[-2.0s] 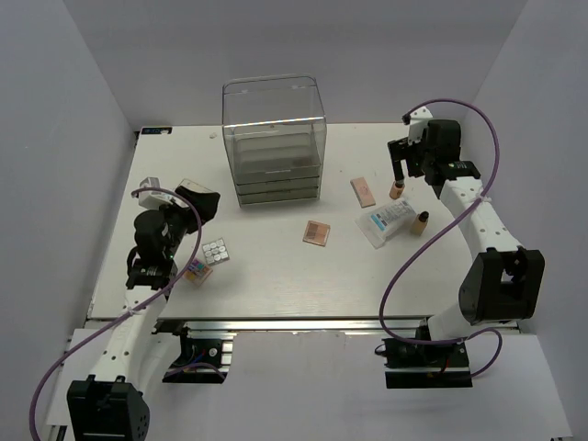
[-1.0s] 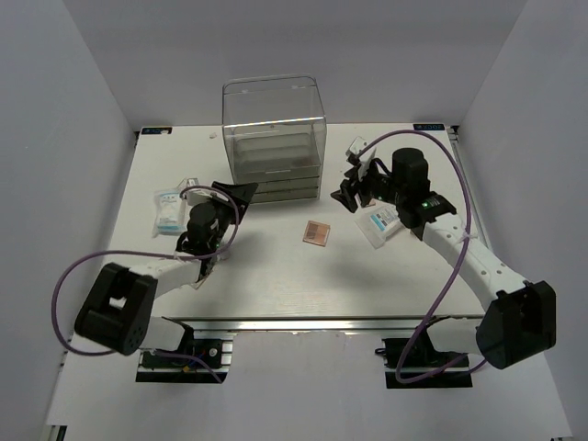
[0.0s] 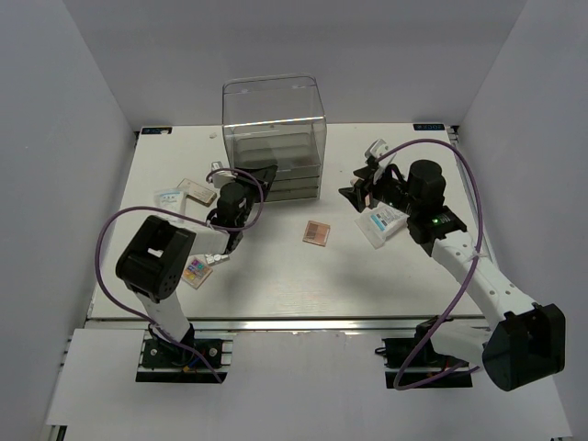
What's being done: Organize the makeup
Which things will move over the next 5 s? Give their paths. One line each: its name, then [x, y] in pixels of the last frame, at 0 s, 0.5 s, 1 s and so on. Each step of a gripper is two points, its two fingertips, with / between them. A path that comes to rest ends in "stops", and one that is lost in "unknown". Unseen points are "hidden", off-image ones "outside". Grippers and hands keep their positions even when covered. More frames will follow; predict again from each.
robot's left gripper: [272, 172]/[274, 165] [274, 169]/[274, 168] [278, 167]/[279, 166] [278, 159]/[279, 158] [277, 158]/[277, 157] [264, 160]/[268, 152] [224, 210]/[237, 191] [182, 229]/[200, 207] [163, 210]/[180, 203] [164, 215]/[184, 210] [165, 216]/[176, 213]
robot's right gripper: [339, 188]/[353, 172] [339, 188]/[354, 172] [334, 181]/[350, 167] [322, 159]/[336, 155] [313, 145]/[321, 145] [311, 139]/[313, 139] stops

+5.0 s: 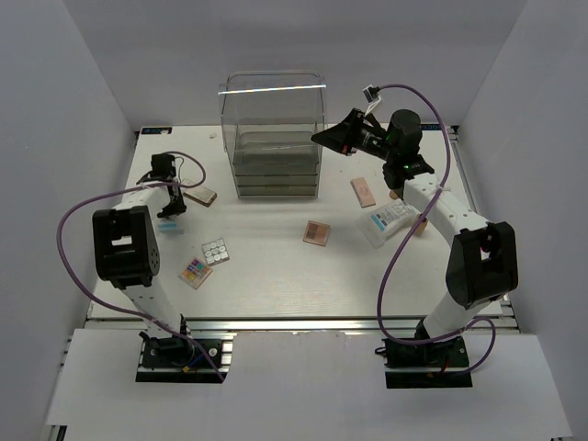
white and blue cotton pad packet: [170, 211] [177, 209] [220, 202] [262, 195] [266, 150] [259, 126] [269, 138] stops
robot's left gripper: [166, 215]/[176, 213] [178, 209]/[178, 209] [218, 213]/[218, 213] [260, 208]/[260, 208] [270, 160]/[270, 160] [265, 138]/[265, 138] [267, 150]/[265, 133] [268, 162]/[270, 145] [249, 195]/[260, 179] [225, 202]/[236, 185] [246, 178]/[260, 172]

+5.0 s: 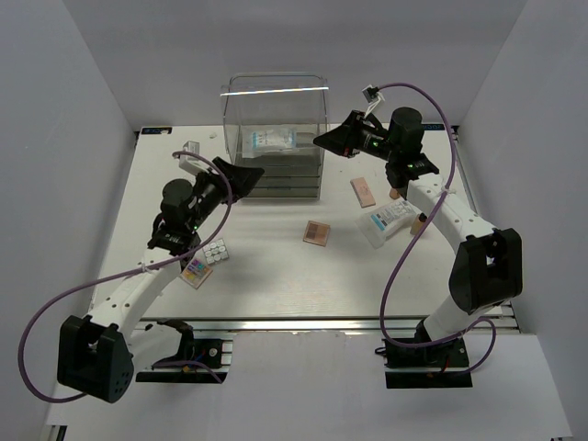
white and blue cotton pad packet: [387, 221] [387, 221] [387, 221] [387, 221] [387, 221] [387, 221] [387, 221] [387, 221] [384, 222] [357, 217] [292, 186]
robot's left gripper: [247, 175]/[261, 169] [251, 159]/[267, 152] [254, 141]/[265, 131] [255, 136]/[263, 127] [255, 135]/[263, 125] [256, 136]/[263, 126] [257, 137]/[263, 127] [257, 137]/[263, 127] [257, 137]/[263, 126] [257, 137]/[262, 125] [257, 130]/[260, 118]
robot's right gripper: [315, 139]/[317, 139] [314, 139]/[317, 139] [314, 140]/[318, 139] [327, 149]/[337, 145] [343, 194]/[352, 167] [373, 224]/[369, 207] [393, 237]/[383, 218] [388, 228]/[385, 222] [377, 233]/[376, 232] [354, 224]/[354, 223] [286, 193]/[286, 192]

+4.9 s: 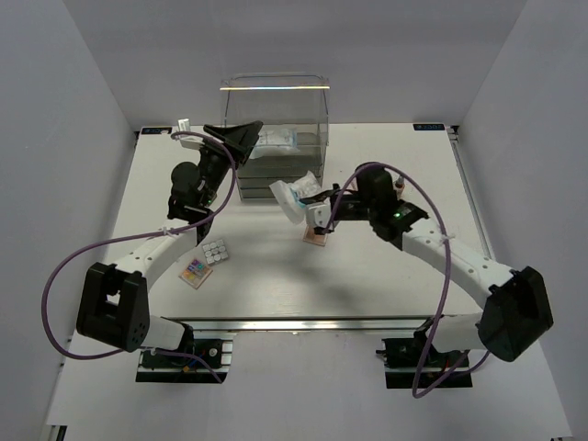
white and blue cotton pad packet: [297, 196] [277, 157] [271, 152] stops
robot's left gripper: [257, 134]/[261, 122] [257, 125]/[259, 113] [257, 124]/[258, 112] [257, 130]/[259, 117] [258, 137]/[260, 124] [257, 162]/[262, 145] [242, 223]/[248, 201] [265, 204]/[266, 192] [283, 184]/[284, 176] [284, 183]/[284, 182] [287, 216]/[288, 203]
robot's right gripper: [300, 202]/[299, 201] [274, 161]/[274, 160] [277, 166]/[282, 145] [292, 167]/[292, 166] [298, 158]/[300, 153] [304, 182]/[305, 175] [315, 214]/[316, 206] [315, 208]/[316, 205] [325, 201]/[327, 197] [331, 199]/[334, 194] [346, 198]/[361, 184]

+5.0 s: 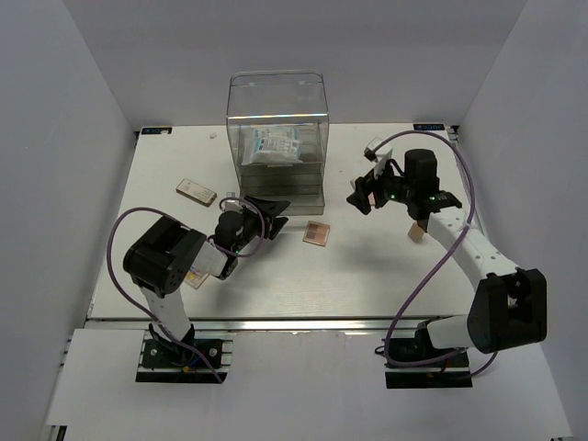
foundation bottle with black cap: [418, 229] [418, 229] [418, 229] [418, 229] [418, 229] [414, 227] [372, 201] [317, 161] hidden [296, 198] [296, 198]
robot's left gripper: [287, 217]/[289, 202] [278, 208]/[285, 194] [239, 208]/[250, 193] [236, 217]/[248, 200] [234, 223]/[246, 206] [234, 224]/[246, 207] [233, 223]/[247, 207] [226, 222]/[243, 208] [221, 223]/[238, 209] stops
robot's right gripper: [348, 198]/[364, 182] [419, 194]/[437, 183] [429, 229]/[444, 213] [408, 249]/[423, 237] [415, 234]/[432, 227] [409, 233]/[417, 228] [374, 209]/[379, 200] [306, 184]/[305, 172] [312, 200]/[310, 188] [308, 203]/[308, 177] [393, 197]/[416, 185]

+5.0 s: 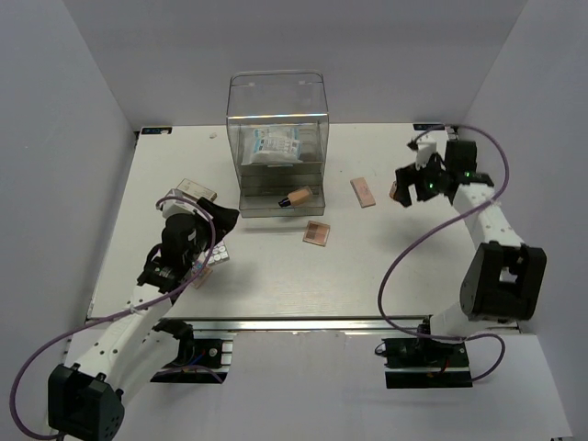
small round foundation bottle with pump: [397, 187] [397, 187] [397, 187] [397, 188] [395, 187] [369, 173] [269, 183] hidden hidden hidden [261, 208]
robot's left gripper: [218, 226]/[236, 211] [221, 229]/[239, 214] [220, 229]/[238, 213] [221, 227]/[239, 211] [221, 227]/[239, 211] [216, 220]/[234, 204] [204, 211]/[224, 194] [198, 219]/[218, 201] stops
robot's right gripper: [393, 197]/[416, 186] [387, 191]/[409, 184] [386, 184]/[405, 180] [389, 188]/[405, 184] [390, 190]/[401, 187] [367, 167]/[375, 157] [274, 191]/[272, 177] [290, 207]/[286, 195] [285, 203]/[280, 191] [283, 205]/[275, 185] [277, 180]/[276, 172]

